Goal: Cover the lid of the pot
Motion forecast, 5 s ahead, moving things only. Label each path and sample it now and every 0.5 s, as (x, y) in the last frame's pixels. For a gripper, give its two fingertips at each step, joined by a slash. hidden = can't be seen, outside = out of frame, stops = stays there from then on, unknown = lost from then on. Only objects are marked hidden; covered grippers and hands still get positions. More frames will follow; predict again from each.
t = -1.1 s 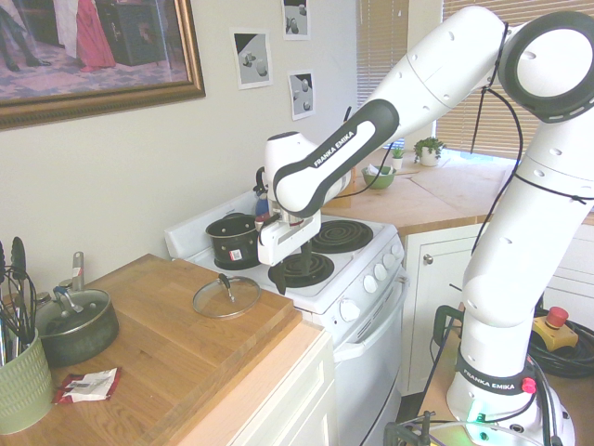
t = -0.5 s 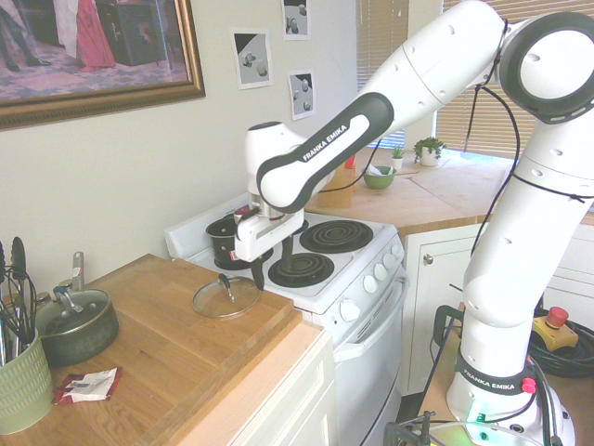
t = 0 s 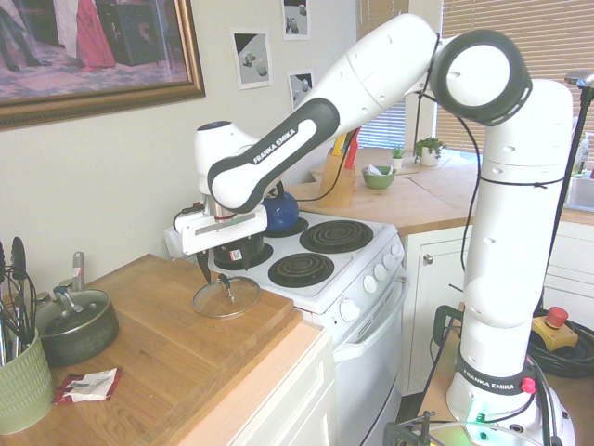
glass pot lid: (226, 296) (226, 296) (226, 296) (226, 296) (226, 295) (226, 290) (224, 265) (227, 229) (231, 221) stops
robot gripper: (210, 283)/(248, 269) (212, 291)/(248, 278) (213, 293)/(245, 281) (217, 290)/(239, 282) (220, 286)/(233, 281) (219, 282)/(229, 279) (218, 257)/(225, 256) (220, 221)/(227, 220) stops

